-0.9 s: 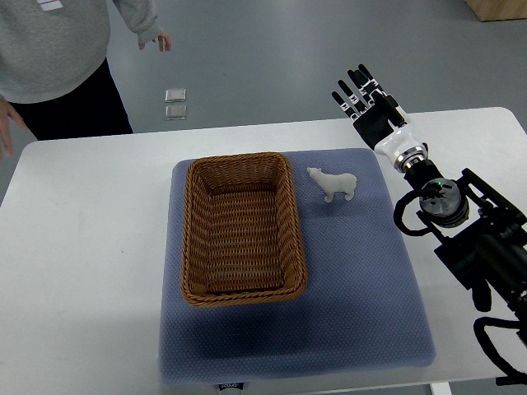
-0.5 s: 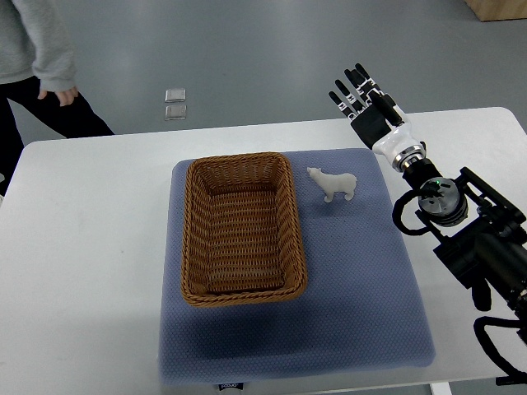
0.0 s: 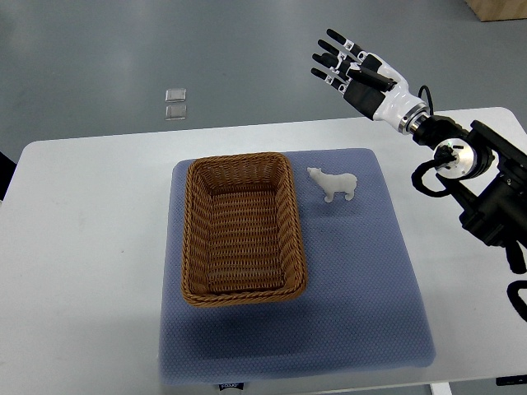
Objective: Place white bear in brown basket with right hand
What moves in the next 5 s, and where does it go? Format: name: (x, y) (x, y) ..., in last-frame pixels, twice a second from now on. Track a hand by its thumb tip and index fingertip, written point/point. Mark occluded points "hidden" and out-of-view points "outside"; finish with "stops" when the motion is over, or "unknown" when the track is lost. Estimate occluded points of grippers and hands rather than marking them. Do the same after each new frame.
white toy bear: (333, 184) (333, 184) (333, 184) (333, 184) (333, 184) (333, 183) (332, 156) (330, 79) (263, 94) (224, 150) (239, 170)
black and white robot hand: (349, 72)/(329, 32) (340, 129)/(319, 86) (327, 155)/(307, 111) (329, 177)/(311, 134) (332, 199)/(315, 157) (327, 201)/(320, 167) (323, 172)/(319, 146) (321, 96)/(315, 70) (257, 112)/(249, 86) (218, 168)/(211, 142) (231, 188)/(227, 160)

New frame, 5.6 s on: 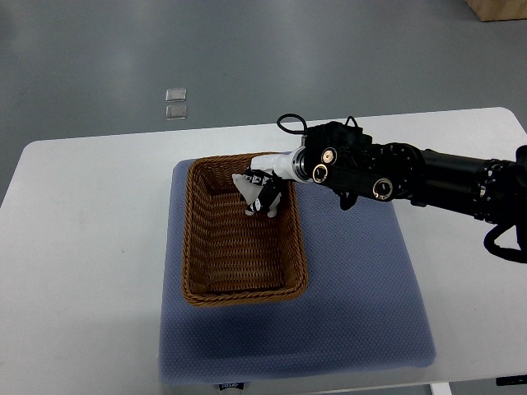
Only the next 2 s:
black and white robot hand: (248, 211)/(246, 183) (238, 195)/(221, 155) (267, 118)/(254, 76) (318, 80)/(306, 47) (376, 80)/(361, 58)

